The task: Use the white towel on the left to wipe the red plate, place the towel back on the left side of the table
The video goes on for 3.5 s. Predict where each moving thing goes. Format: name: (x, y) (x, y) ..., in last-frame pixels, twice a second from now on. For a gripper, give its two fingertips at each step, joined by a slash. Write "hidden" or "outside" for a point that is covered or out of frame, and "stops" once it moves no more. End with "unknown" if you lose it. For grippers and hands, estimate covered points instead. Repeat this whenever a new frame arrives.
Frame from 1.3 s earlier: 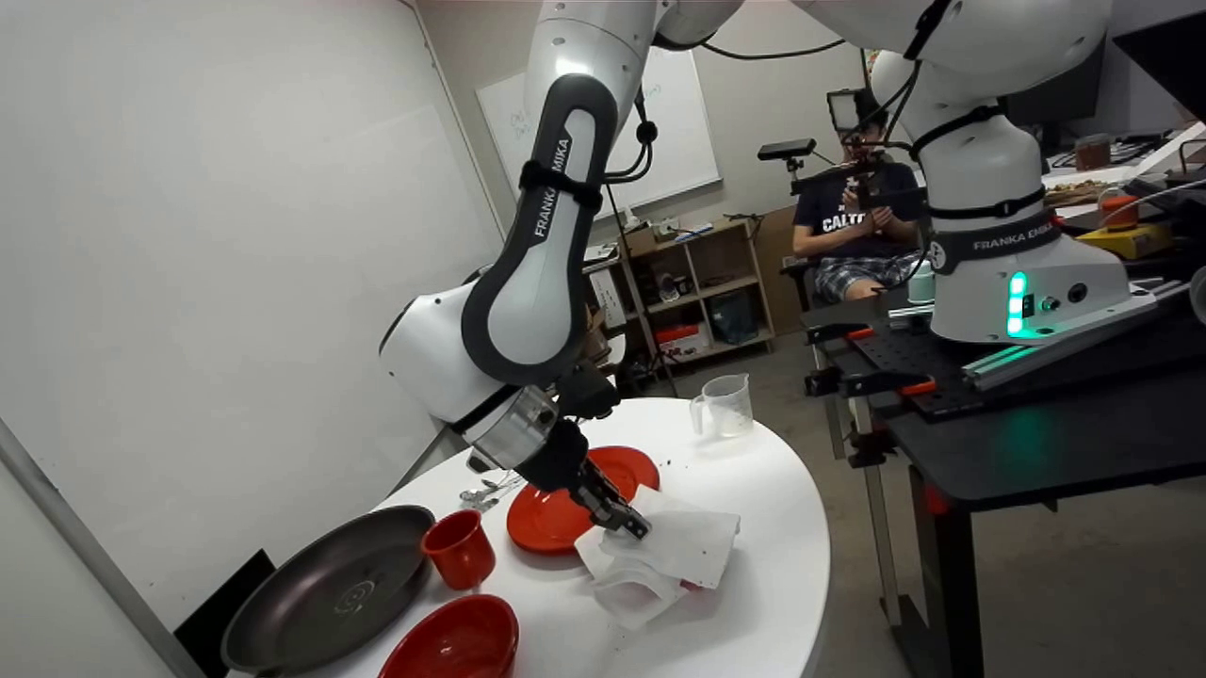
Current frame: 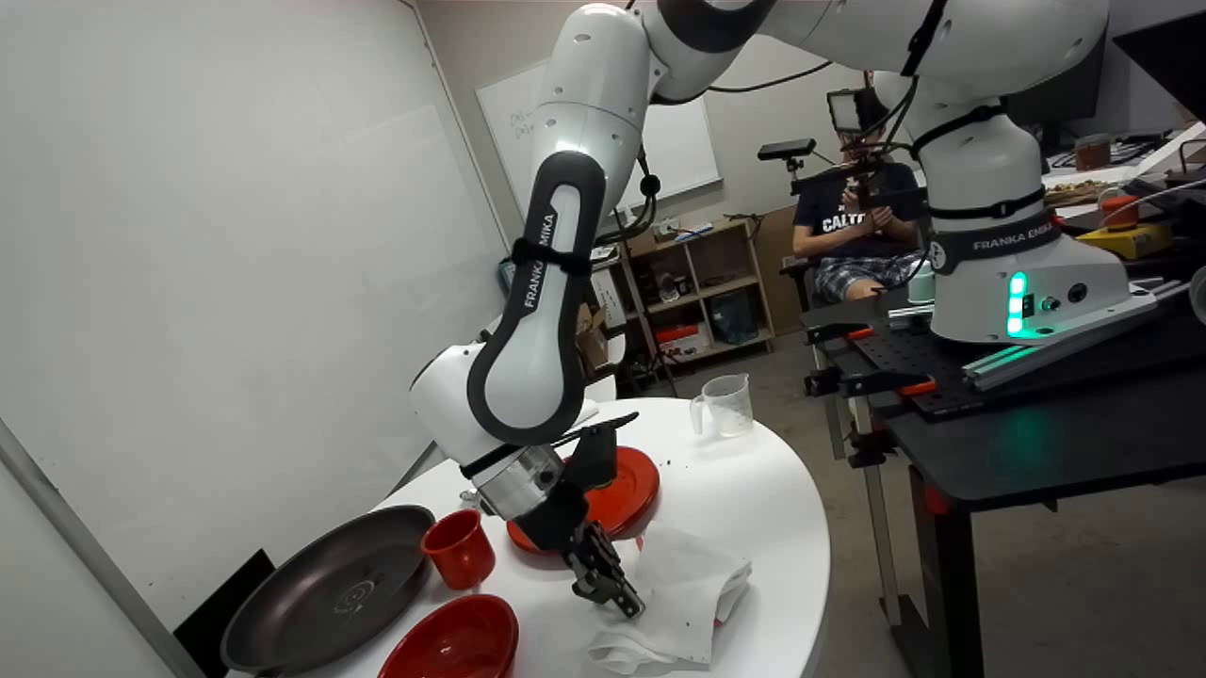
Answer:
gripper: (636, 608)/(636, 611) (632, 611)/(632, 629) (631, 611)/(631, 630) (624, 609)/(624, 633) (582, 579)/(577, 625) (571, 521)/(565, 564) (572, 460)/(553, 499) (572, 445)/(546, 482)

